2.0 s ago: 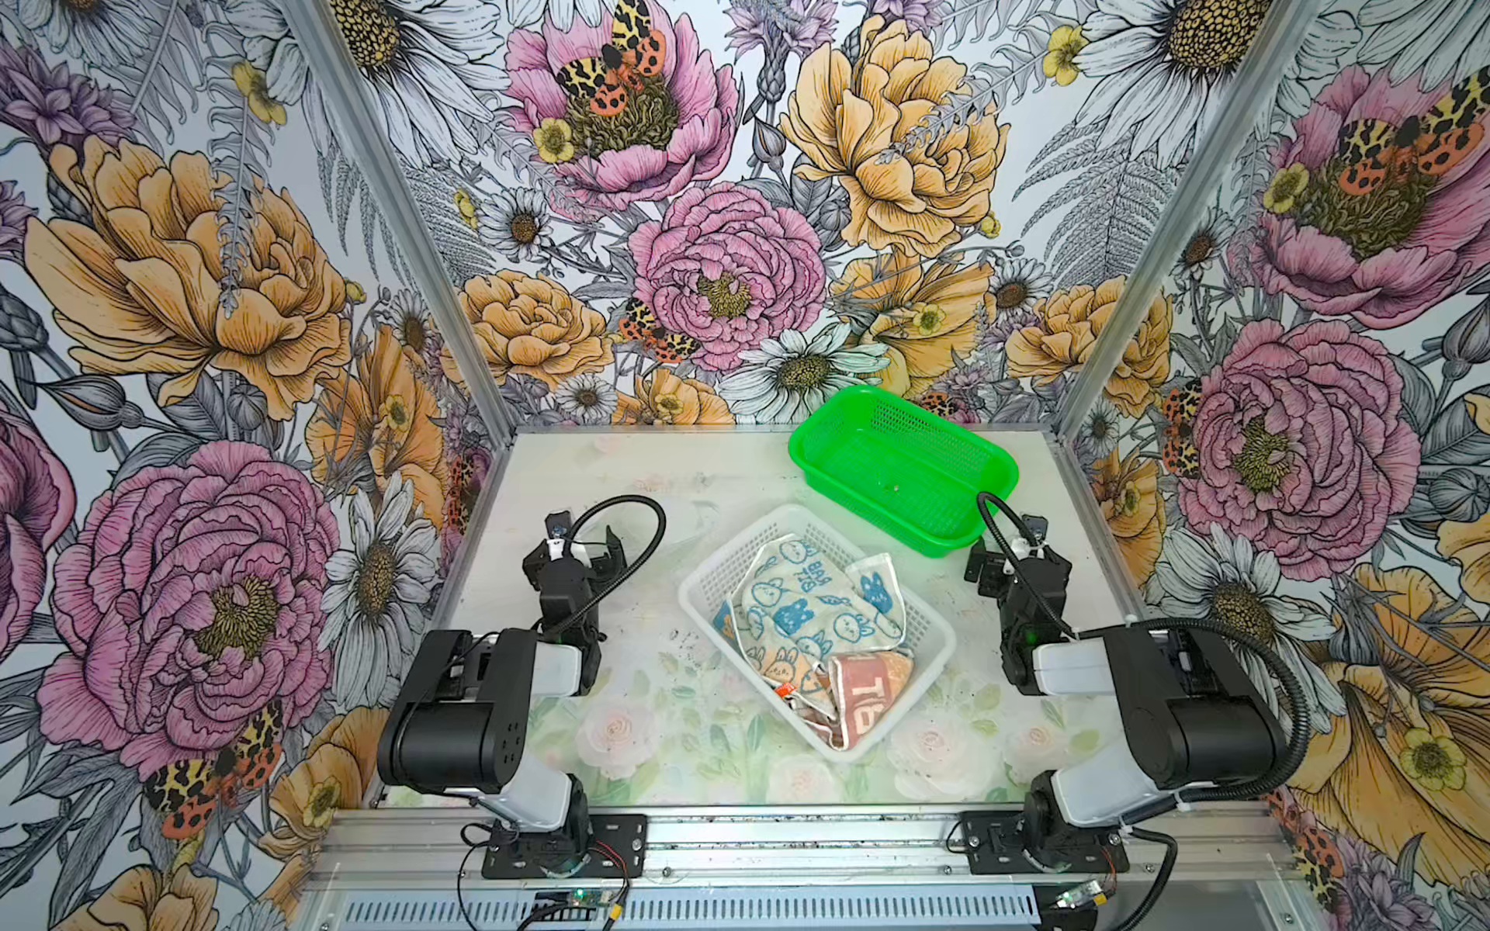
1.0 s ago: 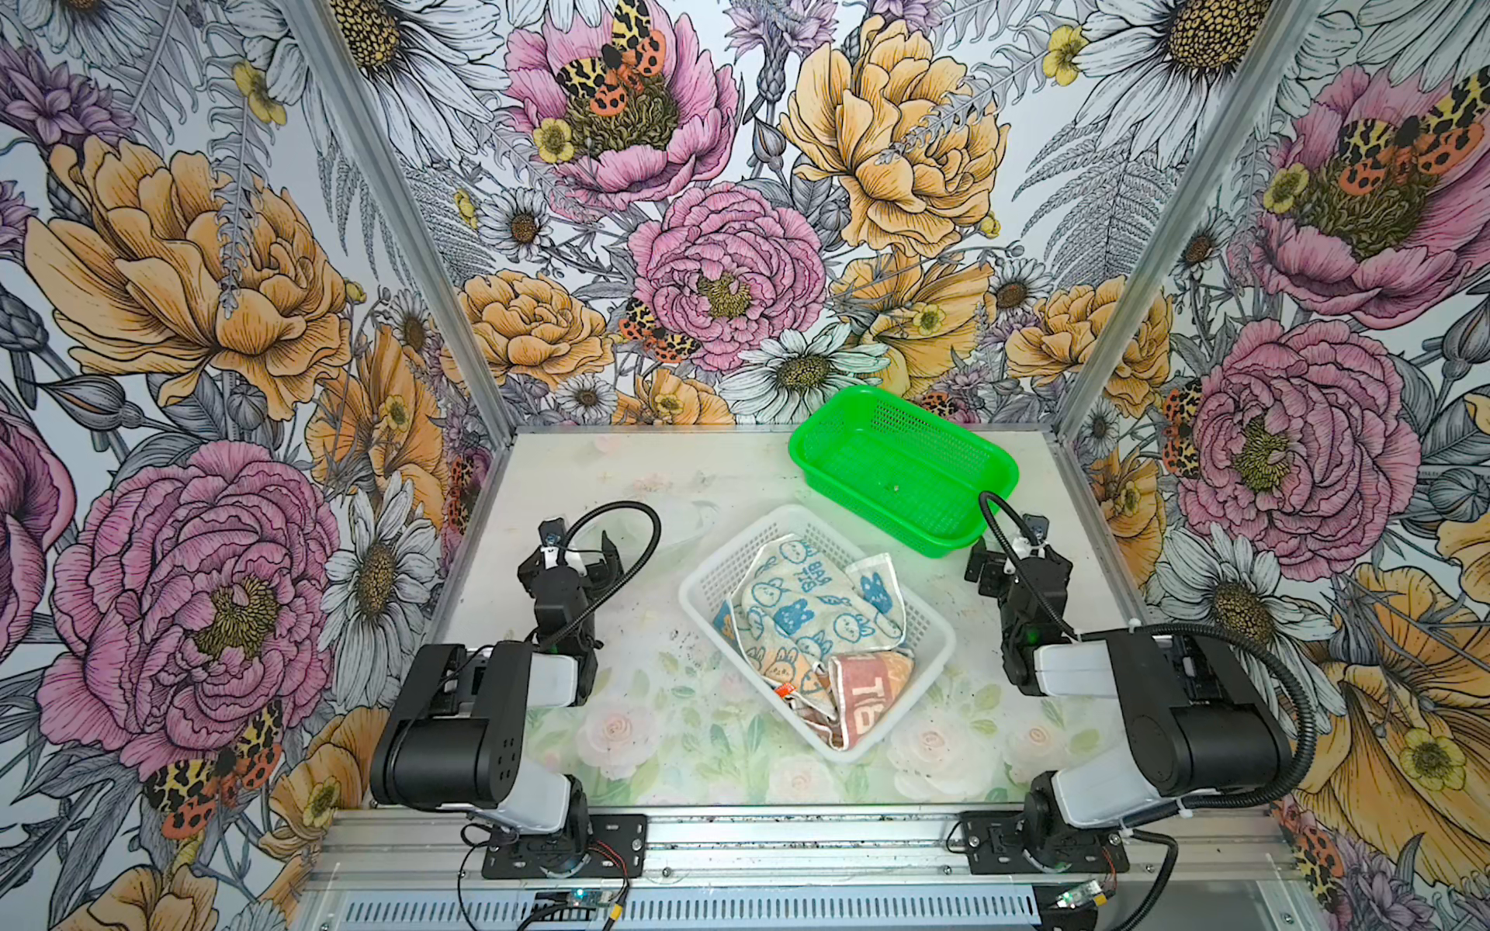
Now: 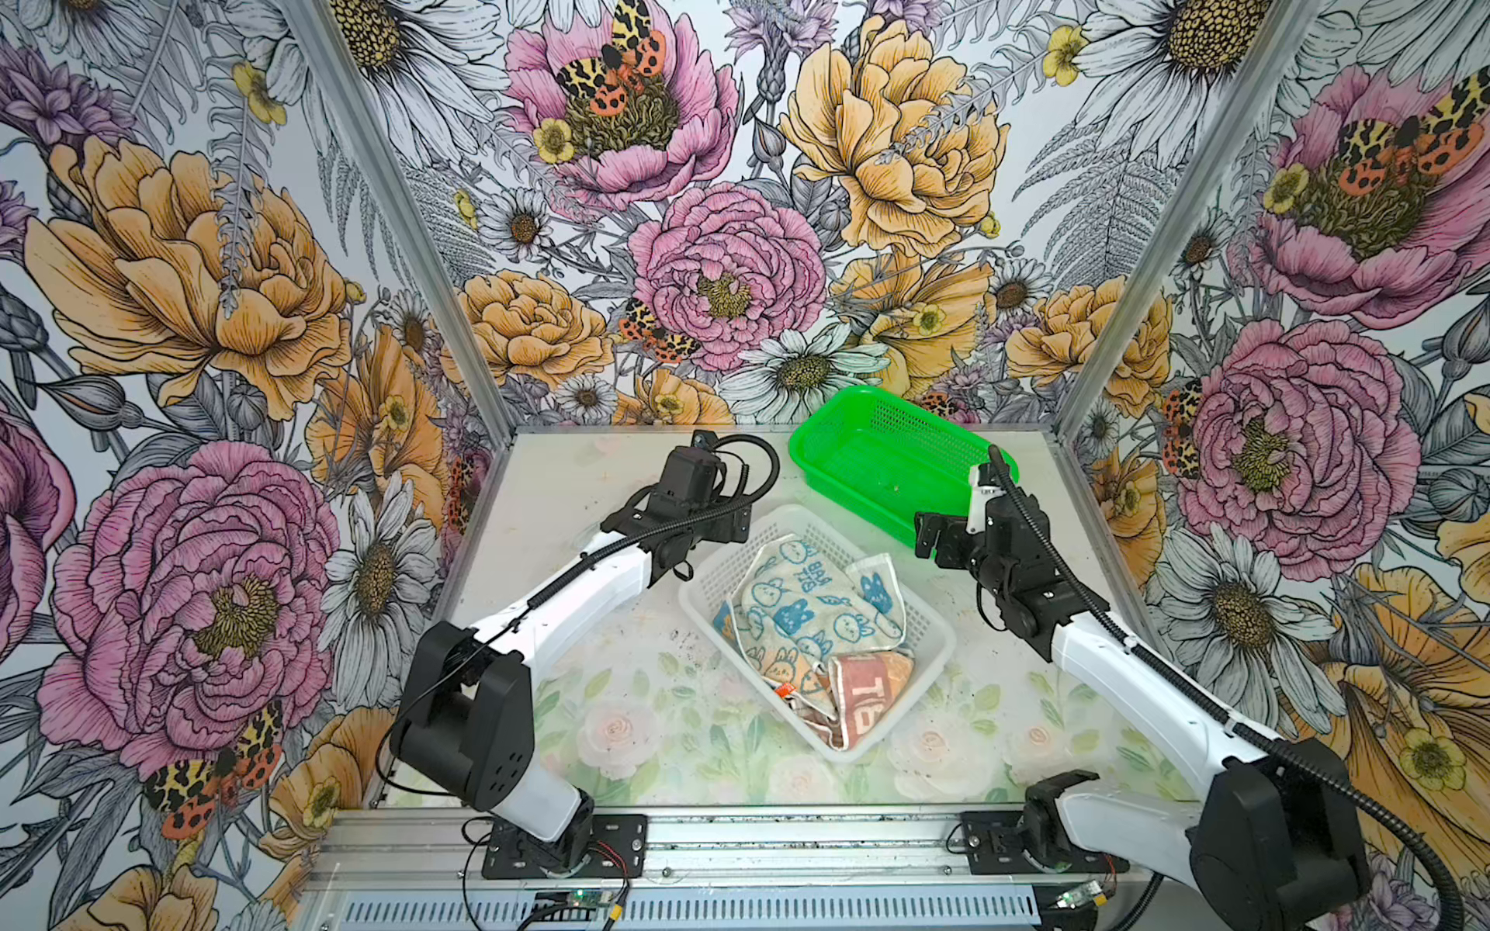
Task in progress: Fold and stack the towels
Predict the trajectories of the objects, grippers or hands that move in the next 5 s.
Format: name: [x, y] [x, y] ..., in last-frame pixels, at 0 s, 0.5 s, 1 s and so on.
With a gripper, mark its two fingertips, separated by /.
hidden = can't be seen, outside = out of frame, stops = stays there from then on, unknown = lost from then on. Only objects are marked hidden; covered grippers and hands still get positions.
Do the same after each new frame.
white plastic basket: [817, 628] [816, 628] [797, 619] [719, 572] [665, 547] [645, 534] [662, 534] [686, 535] [737, 551] [793, 569] [838, 588]
blue and cream patterned towel: [812, 610] [812, 609] [795, 602] [716, 561] [658, 540] [637, 528] [655, 527] [677, 528] [730, 543] [788, 560] [833, 574]
left gripper: [717, 533]/[745, 526] [744, 560]/[764, 547] [712, 563]/[721, 556] [625, 548]/[635, 541] [566, 541]/[575, 534] [545, 531]/[555, 524] [565, 525]/[575, 518] [590, 524]/[600, 517] [645, 534]/[654, 528] [704, 546]/[713, 541] [751, 553]/[761, 549]
right gripper: [917, 552]/[920, 521] [921, 589]/[928, 561] [907, 605]/[916, 575] [862, 586]/[869, 556] [797, 564]/[800, 536] [744, 553]/[748, 527] [743, 555]/[748, 534] [778, 560]/[780, 545] [855, 547]/[863, 527] [940, 532]/[953, 504] [971, 524]/[983, 505]

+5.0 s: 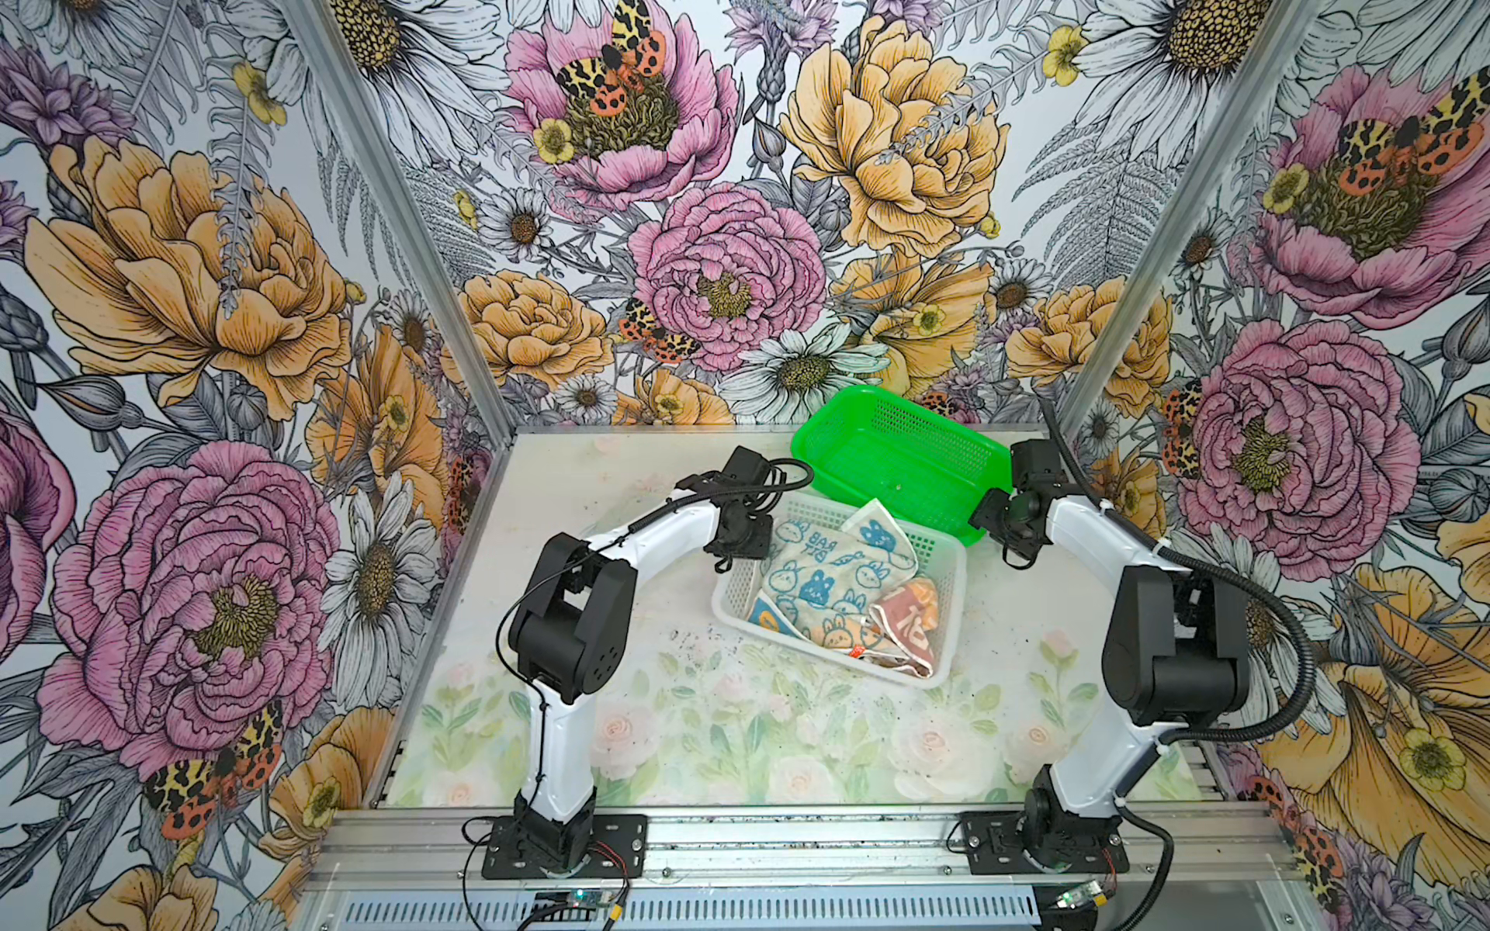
white plastic basket: [841, 589] [875, 600] [875, 600] [875, 600] [875, 600] [875, 600] [875, 600] [875, 600] [875, 600] [887, 589] [900, 575]
green plastic basket: [906, 468] [899, 461] [872, 447] [815, 427] [738, 434] [643, 504] [624, 499] stops
blue and cream patterned towel: [836, 575] [868, 587] [868, 587] [868, 587] [868, 587] [868, 587] [868, 587] [868, 587] [868, 587] [880, 578] [894, 568]
left gripper: [754, 554]/[764, 549] [789, 563]/[798, 559] [769, 544]/[793, 529] [726, 517]/[750, 502] [679, 506]/[700, 486] [648, 527]/[652, 492] [660, 534]/[662, 499] [700, 540]/[703, 505] [739, 546]/[744, 511] [756, 547]/[760, 512] [766, 547]/[771, 512]
right gripper: [973, 524]/[985, 505] [968, 507]/[976, 498] [950, 479]/[956, 473] [904, 445]/[910, 438] [834, 430]/[839, 423] [732, 473]/[737, 466] [731, 479]/[735, 470] [790, 502]/[793, 482] [850, 524]/[850, 493] [882, 532]/[885, 509] [907, 537]/[914, 525]

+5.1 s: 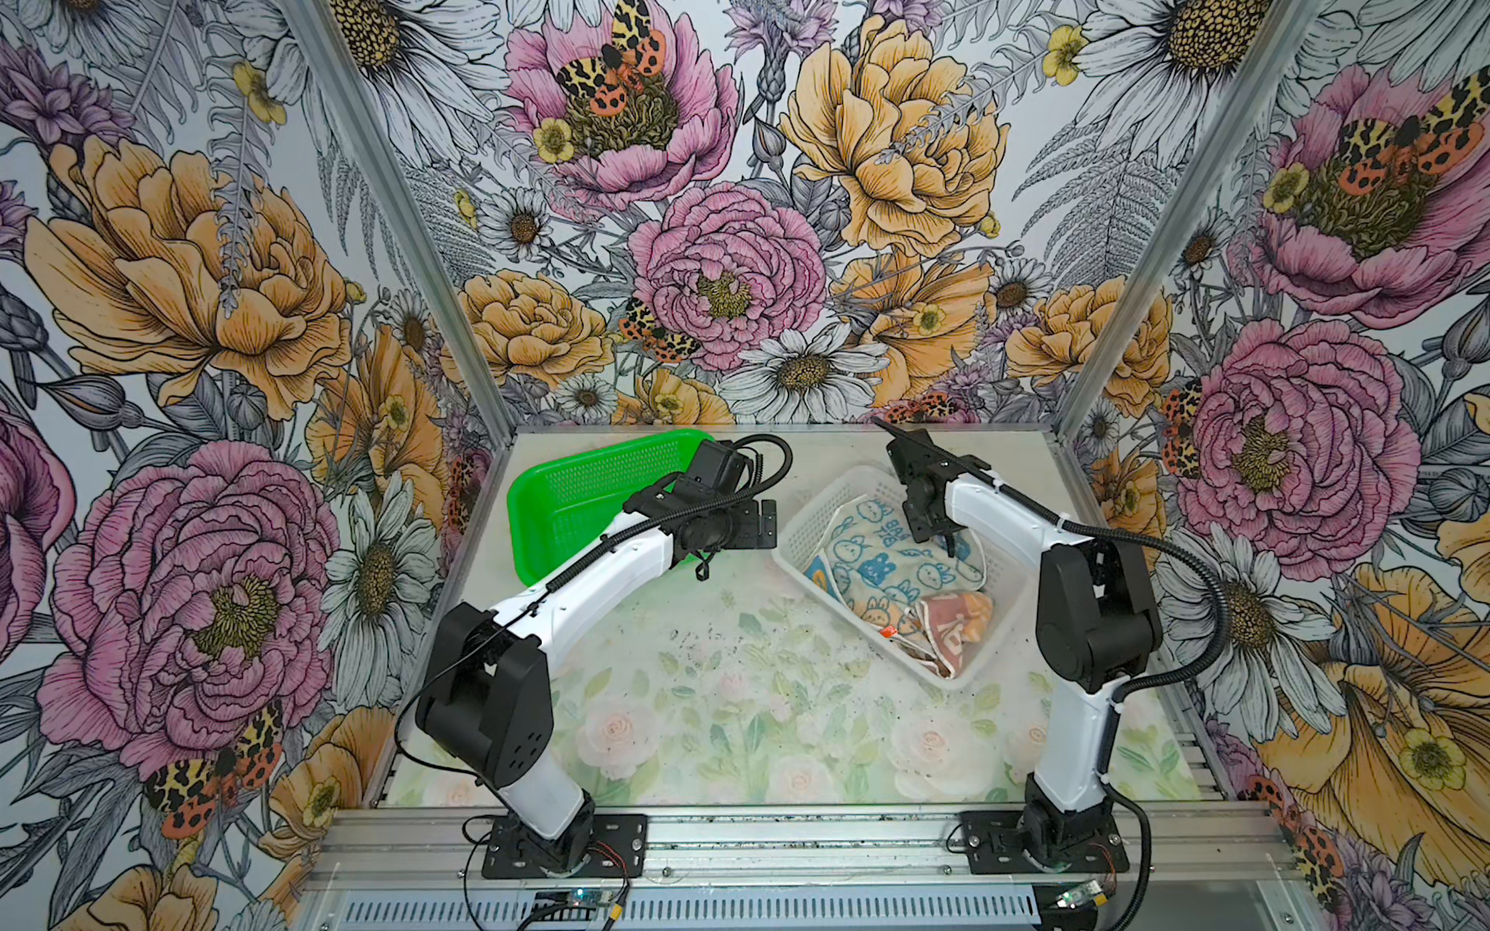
white plastic basket: [903, 573] [931, 560] [959, 547] [982, 542] [1017, 529] [1035, 522] stops
green plastic basket: [624, 507] [624, 507] [624, 507] [624, 507] [626, 509] [626, 510] [626, 510] [621, 506] [609, 496] [596, 486] [589, 479]
blue and cream patterned towel: [896, 566] [924, 552] [952, 538] [979, 531] [1018, 522] [1038, 519] stops
left gripper: [768, 547]/[773, 512] [760, 540]/[764, 505] [752, 533]/[754, 498] [748, 534]/[750, 499] [726, 531]/[727, 497] [672, 521]/[669, 486] [643, 526]/[639, 492] [640, 538]/[636, 503] [644, 545]/[642, 509] [649, 552]/[648, 515] [695, 557]/[697, 520]
right gripper: [913, 538]/[920, 528] [885, 548]/[886, 527] [857, 559]/[852, 526] [881, 561]/[875, 530] [923, 535]/[916, 505] [837, 487]/[834, 457] [756, 487]/[756, 463] [723, 503]/[723, 484] [707, 496]/[709, 478] [691, 490]/[695, 472] [777, 468]/[787, 445]

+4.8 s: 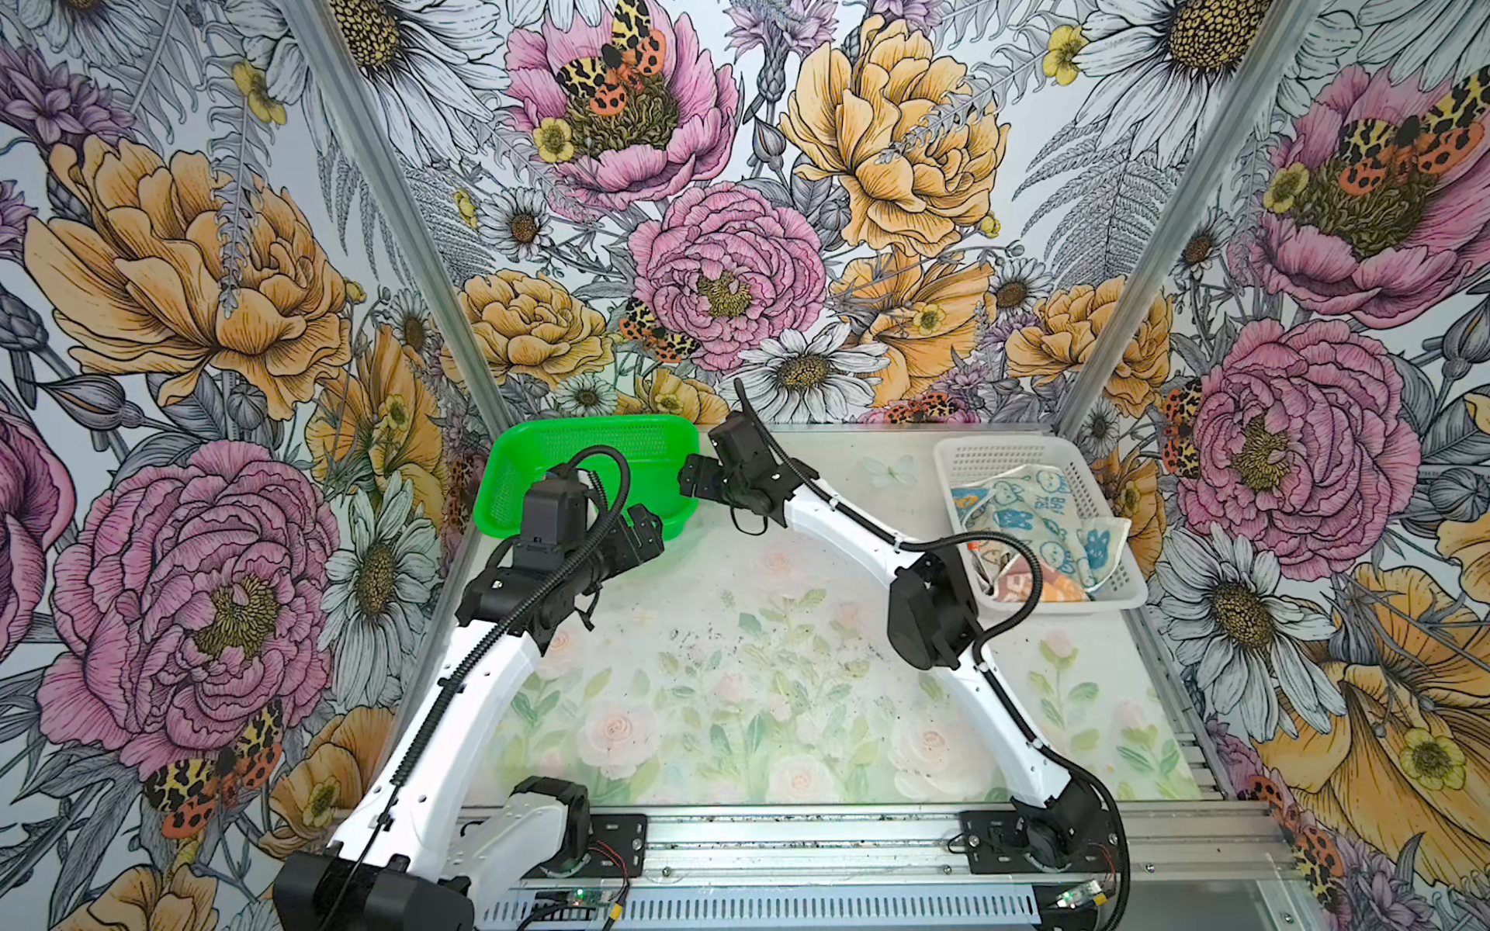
blue and cream patterned towel: [1041, 519] [1041, 519] [1039, 520] [1038, 521] [1038, 521] [1038, 521] [1020, 512] [865, 458] [822, 481] [808, 523] [795, 557]
left gripper: [652, 556]/[652, 519] [759, 559]/[764, 521] [803, 548]/[810, 513] [847, 538]/[857, 505] [847, 537]/[857, 504] [847, 536]/[857, 503] [827, 524]/[834, 489] [755, 518]/[758, 481] [748, 527]/[749, 490] [758, 539]/[757, 504] [768, 553]/[767, 519]
right gripper: [682, 486]/[687, 468] [920, 440]/[938, 410] [942, 472]/[959, 447] [964, 505]/[980, 484] [967, 501]/[979, 486] [970, 497]/[978, 488] [954, 433]/[959, 426] [858, 328]/[860, 321] [844, 396]/[847, 388] [851, 507]/[855, 497] [850, 596]/[855, 582]

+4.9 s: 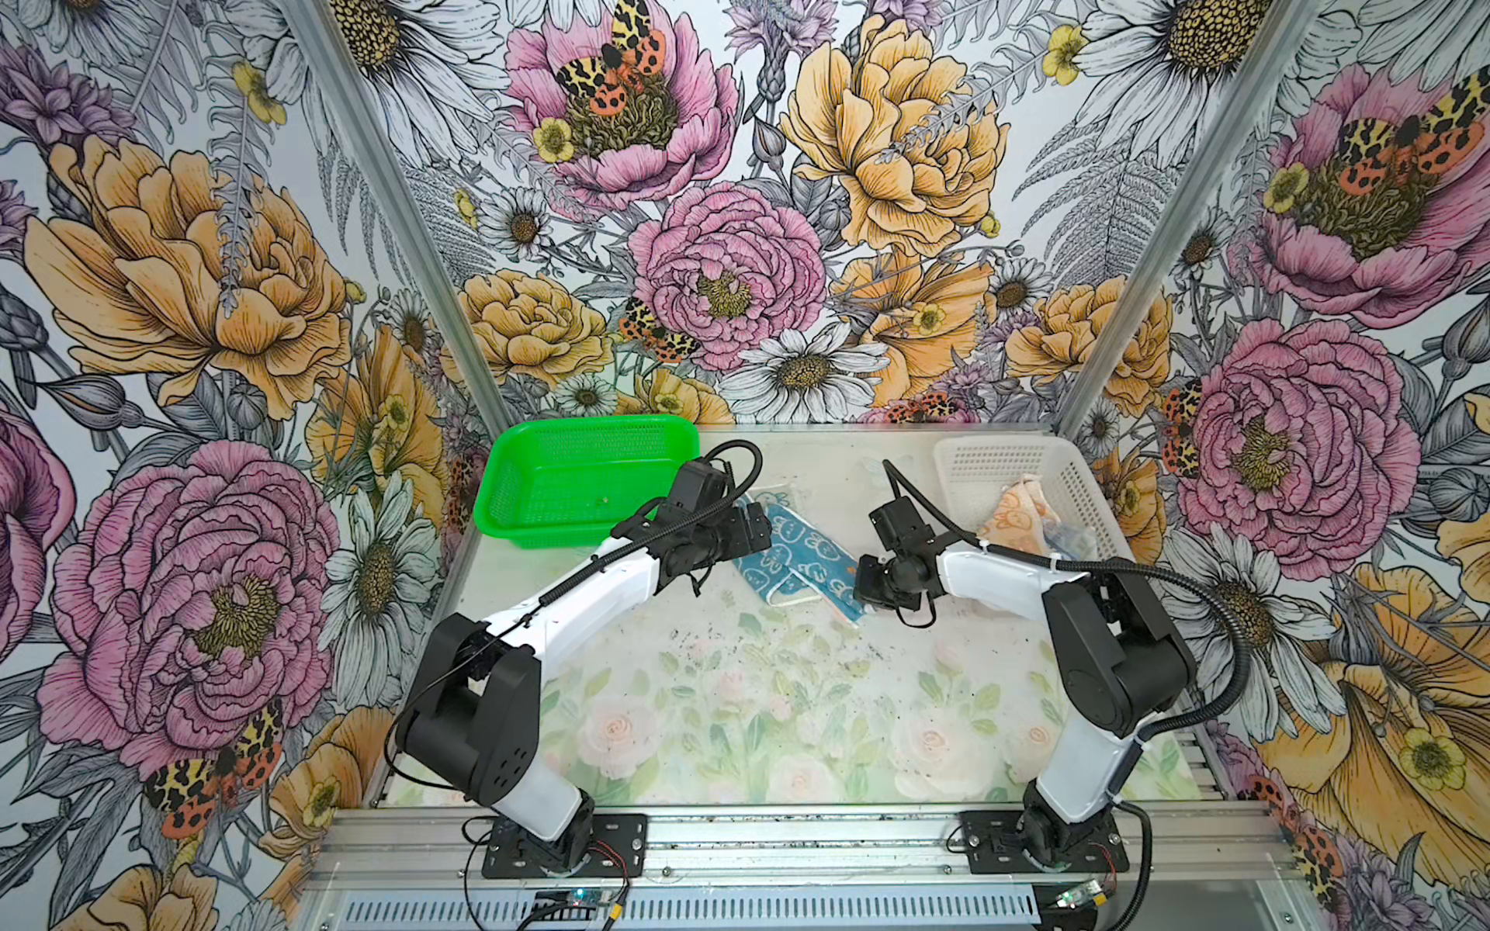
blue and cream patterned towel: [796, 556] [794, 560] [806, 566] [811, 565] [818, 560] [825, 555] [821, 548] [814, 540] [807, 532] [810, 521] [811, 517]
left gripper: [766, 549]/[764, 514] [777, 568]/[781, 536] [786, 575]/[798, 548] [795, 558]/[804, 534] [801, 520]/[807, 493] [807, 482]/[810, 453] [793, 498]/[795, 466] [774, 526]/[775, 493] [756, 555]/[756, 521] [771, 567]/[774, 534] [784, 574]/[790, 542]
right gripper: [857, 596]/[861, 584] [834, 593]/[843, 569] [858, 572]/[874, 544] [870, 568]/[885, 540] [867, 556]/[884, 528] [864, 545]/[883, 517] [836, 522]/[853, 496] [801, 498]/[817, 474] [766, 473]/[780, 451] [829, 488]/[848, 465] [862, 536]/[885, 513]

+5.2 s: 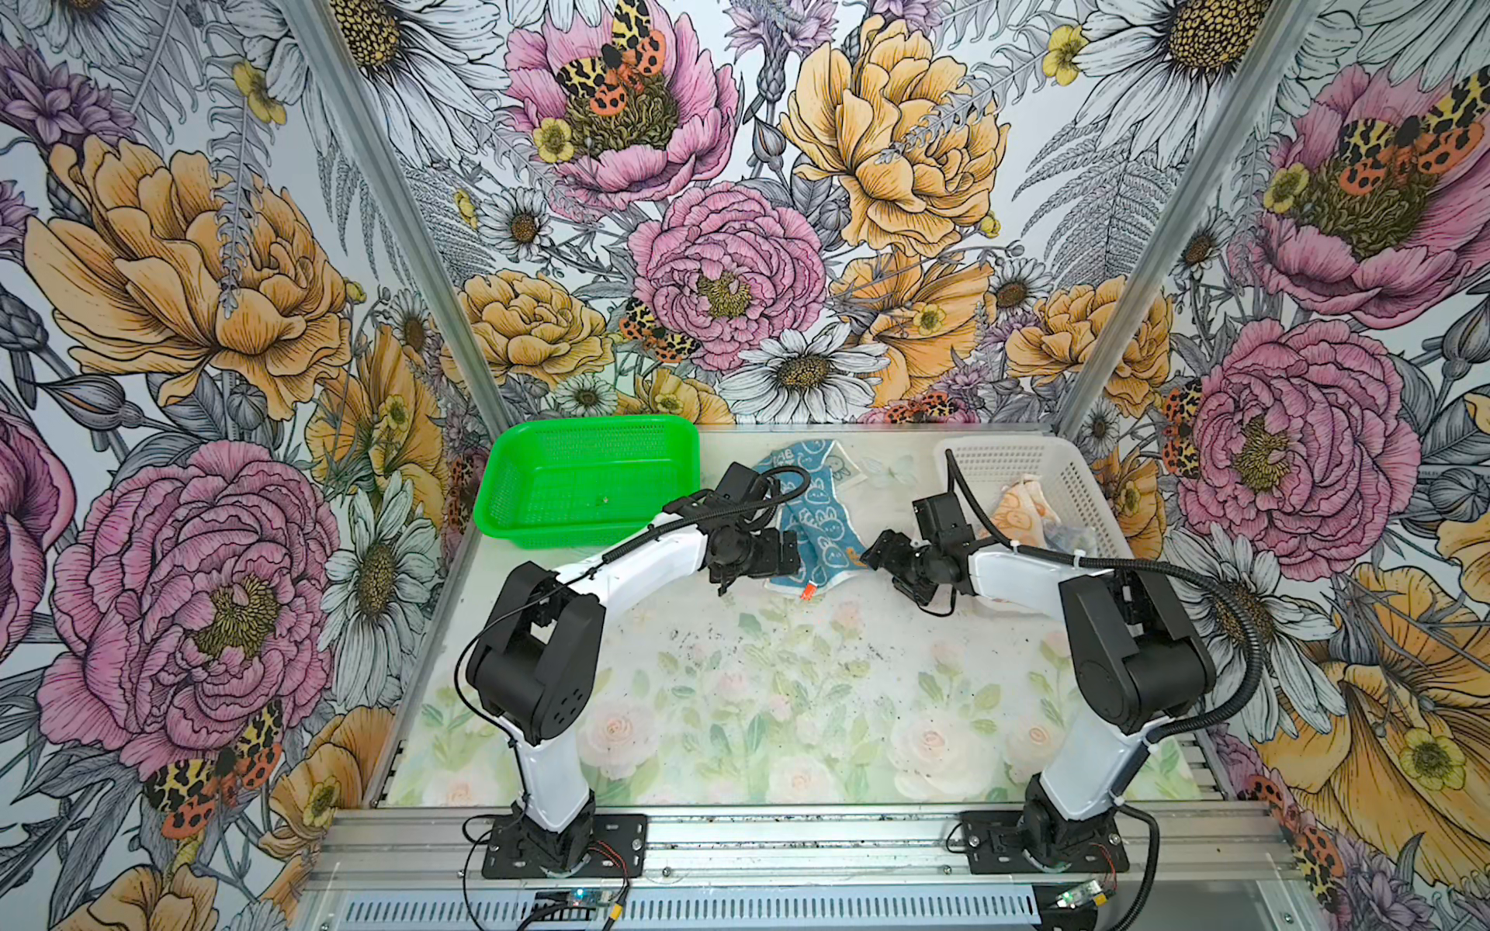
blue and cream patterned towel: [810, 517] [807, 517] [805, 517] [805, 517] [805, 517] [806, 517] [799, 499] [794, 482] [812, 507] [816, 528] [809, 548]
left gripper: [787, 577]/[794, 545] [783, 584]/[791, 553] [779, 589]/[790, 563] [778, 589]/[791, 570] [778, 588]/[787, 584] [781, 584]/[788, 581] [768, 517]/[773, 514] [738, 416]/[740, 411] [715, 396]/[717, 390] [714, 410]/[715, 403] [728, 445]/[728, 438]
right gripper: [861, 561]/[885, 538] [855, 566]/[877, 545] [862, 566]/[876, 551] [866, 566]/[873, 559] [866, 566]/[873, 559] [867, 564]/[874, 557] [871, 521]/[876, 514] [888, 447]/[890, 439] [919, 412]/[921, 403] [908, 415]/[911, 407] [869, 444]/[874, 436]

